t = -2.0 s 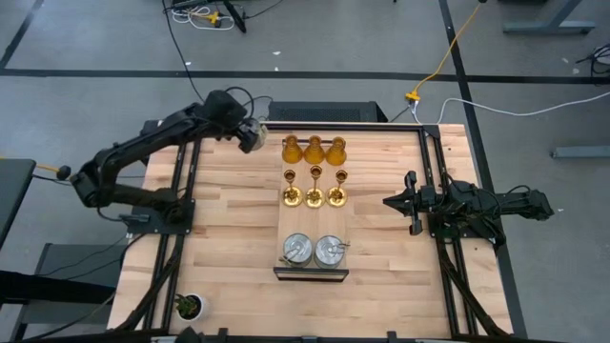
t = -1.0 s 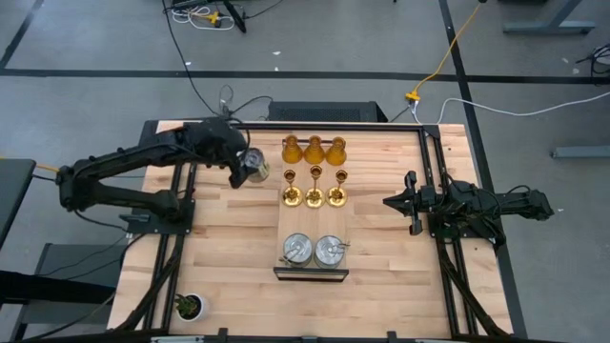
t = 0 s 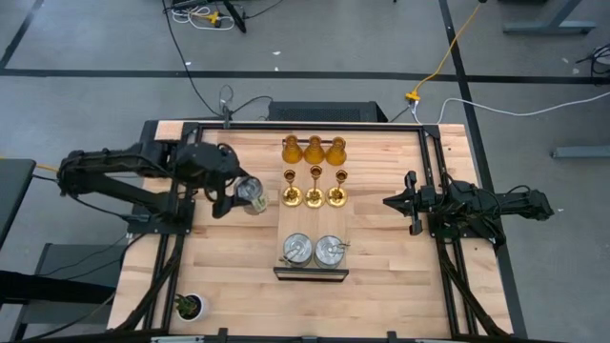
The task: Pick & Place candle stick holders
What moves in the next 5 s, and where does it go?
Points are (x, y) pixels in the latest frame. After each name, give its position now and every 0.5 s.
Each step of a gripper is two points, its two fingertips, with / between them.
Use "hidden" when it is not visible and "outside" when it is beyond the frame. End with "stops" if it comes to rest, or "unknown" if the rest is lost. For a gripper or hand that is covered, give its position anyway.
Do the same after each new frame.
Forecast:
glass jar with silver lid: (252, 195) (261, 217) (271, 220) (280, 222) (286, 222) stops
robot's left gripper: (251, 177)/(252, 201) (262, 200)/(260, 226) (270, 202)/(271, 228) (280, 205)/(281, 230) (285, 205)/(287, 231) stops

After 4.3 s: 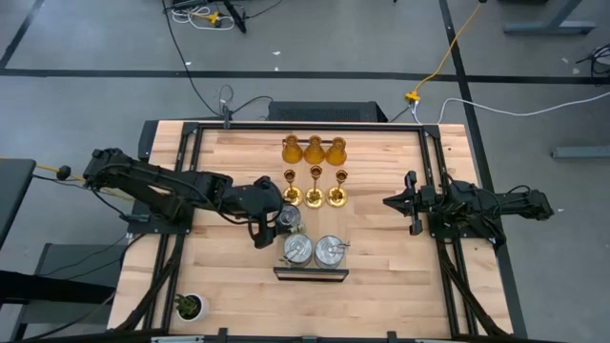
robot's left gripper: (288, 205)/(290, 230) (289, 204)/(290, 231) (290, 204)/(292, 231) (290, 204)/(291, 232) (293, 200)/(292, 229) (277, 193)/(280, 218) (269, 201)/(270, 215) (269, 207)/(269, 212) (271, 210)/(271, 210) (273, 215)/(273, 215) (282, 221)/(282, 221)

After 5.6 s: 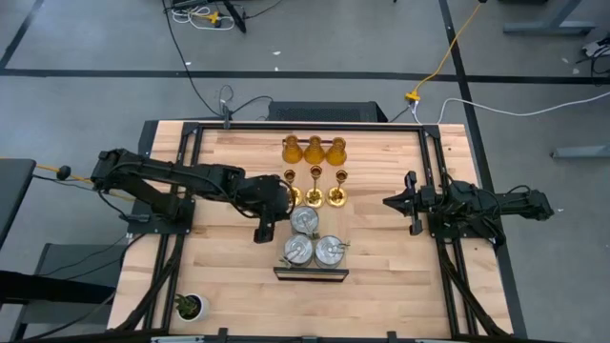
robot's left gripper: (290, 219)/(290, 219) (294, 208)/(294, 209) (297, 210)/(297, 210) (302, 214)/(302, 215) (301, 209)/(301, 209) (301, 209)/(301, 209) (298, 209)/(298, 210) (273, 189)/(273, 189) (260, 187)/(260, 187) (259, 192)/(259, 192) (251, 199)/(251, 200)

